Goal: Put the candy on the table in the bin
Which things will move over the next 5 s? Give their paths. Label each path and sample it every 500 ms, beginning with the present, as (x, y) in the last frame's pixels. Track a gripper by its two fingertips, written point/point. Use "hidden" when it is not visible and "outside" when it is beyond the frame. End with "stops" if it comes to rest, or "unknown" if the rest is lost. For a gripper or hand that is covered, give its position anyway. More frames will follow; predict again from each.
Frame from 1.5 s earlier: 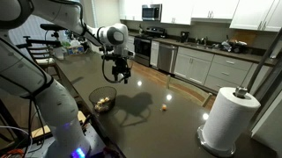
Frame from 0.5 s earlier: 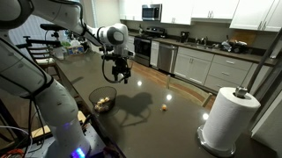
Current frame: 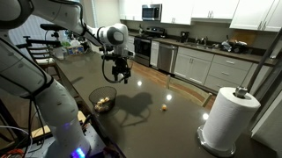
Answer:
gripper: (126, 84)/(117, 82) (131, 85)/(123, 83) (148, 84)/(138, 81) (154, 82)/(144, 80) (154, 83)/(144, 81) (158, 90)/(148, 86) (164, 94)/(153, 90) (164, 94)/(154, 91) (170, 97)/(160, 93) (170, 101)/(160, 96) (168, 104)/(158, 98)

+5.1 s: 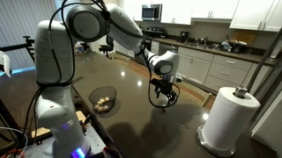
gripper: (168, 104)/(158, 98) (169, 107)/(159, 101) (173, 110)/(163, 104) (172, 111)/(165, 107) (172, 111)/(163, 105) (168, 111)/(162, 106) (165, 110)/(164, 109) (165, 111)/(162, 108) (168, 111)/(160, 106) (169, 111)/(159, 105) (167, 112)/(157, 105)

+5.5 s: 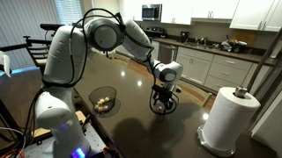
gold wrapped candy: (160, 108) (160, 108) (160, 106) (159, 103) (154, 96) (149, 92) (141, 89) (132, 87) (126, 88) (121, 87) (120, 85)
gripper: (164, 113)/(155, 106) (162, 112)/(157, 108) (162, 112)/(159, 110) (160, 107)/(158, 106) (155, 98)/(153, 97) (151, 94)/(148, 93) (143, 90)/(140, 89) (133, 89)/(130, 88) (128, 91)/(125, 90) (123, 89)/(121, 88) (121, 87)/(119, 86)

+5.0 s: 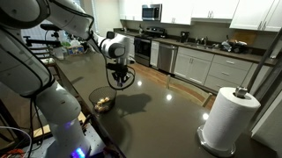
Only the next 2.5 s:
gold wrapped candy: (120, 85) (118, 84) (114, 86) (110, 88) (108, 92) (106, 104)
gripper: (121, 87)/(119, 86) (120, 86)/(117, 85) (114, 87)/(112, 86) (111, 89)/(109, 89) (112, 90)/(107, 88) (113, 89)/(105, 86)

